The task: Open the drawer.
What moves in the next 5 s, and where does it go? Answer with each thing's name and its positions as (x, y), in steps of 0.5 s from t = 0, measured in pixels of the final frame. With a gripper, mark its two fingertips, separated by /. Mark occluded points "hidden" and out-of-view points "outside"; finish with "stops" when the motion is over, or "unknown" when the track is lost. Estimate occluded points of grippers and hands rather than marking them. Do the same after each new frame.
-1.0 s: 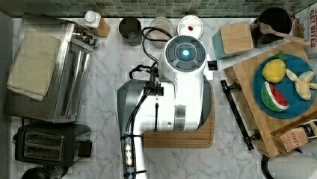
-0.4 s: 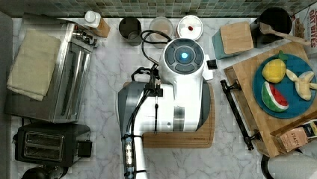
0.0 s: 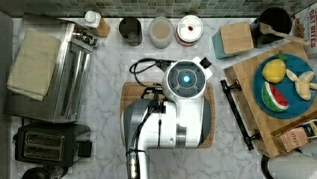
wooden drawer with black handle: (267, 103) (267, 103) (267, 103) (267, 103) (267, 103) (267, 103) (267, 103) (267, 103) (267, 103) (263, 106) (254, 109)
gripper: (189, 92)/(165, 89) (199, 94)/(175, 98) (219, 95)/(197, 103) (235, 107)/(213, 113) (243, 99)/(221, 107) (242, 103)/(222, 112) (244, 108)/(224, 115) (243, 107)/(223, 114) (240, 111)/(221, 117) (236, 114)/(217, 123) (224, 118)/(206, 125)

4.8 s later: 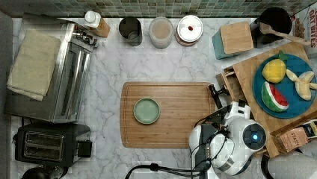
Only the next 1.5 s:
wooden drawer with black handle: (258, 107) (247, 112) (231, 118) (226, 120)
gripper: (229, 117)/(211, 125) (217, 120)/(198, 125) (196, 126)/(177, 132) (190, 127)/(171, 131)

